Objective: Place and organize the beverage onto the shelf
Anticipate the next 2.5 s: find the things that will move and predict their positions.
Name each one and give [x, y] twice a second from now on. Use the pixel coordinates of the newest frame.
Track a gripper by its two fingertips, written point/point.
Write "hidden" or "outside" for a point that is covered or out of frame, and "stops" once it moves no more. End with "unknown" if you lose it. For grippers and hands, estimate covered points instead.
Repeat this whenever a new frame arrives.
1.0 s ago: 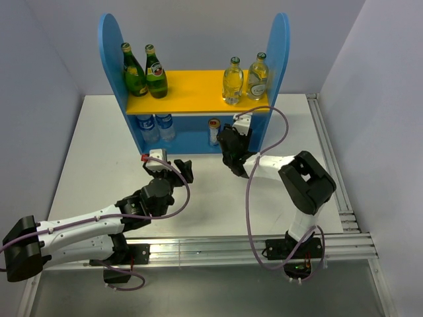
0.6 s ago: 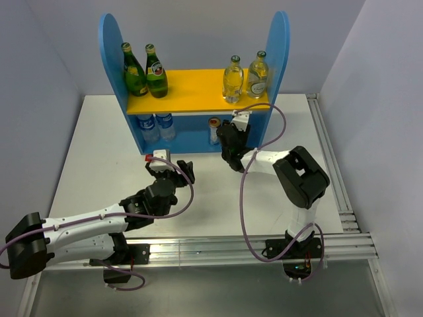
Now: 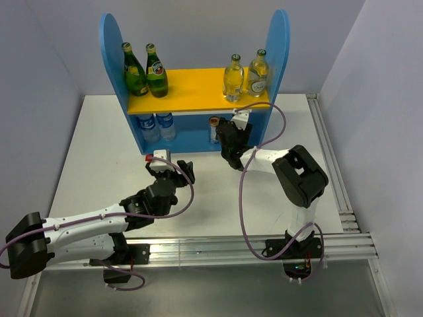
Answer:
robot's left gripper: [171, 163]/[191, 162] [171, 164]/[191, 163] [170, 165]/[190, 163] [161, 158]/[183, 156] [119, 139]/[140, 132] [120, 146]/[143, 141]
robot's right gripper: [225, 128]/[243, 132] [225, 130]/[243, 134] [223, 135]/[242, 139] [227, 143]/[250, 145] [298, 133]/[319, 135] [287, 143]/[311, 143]

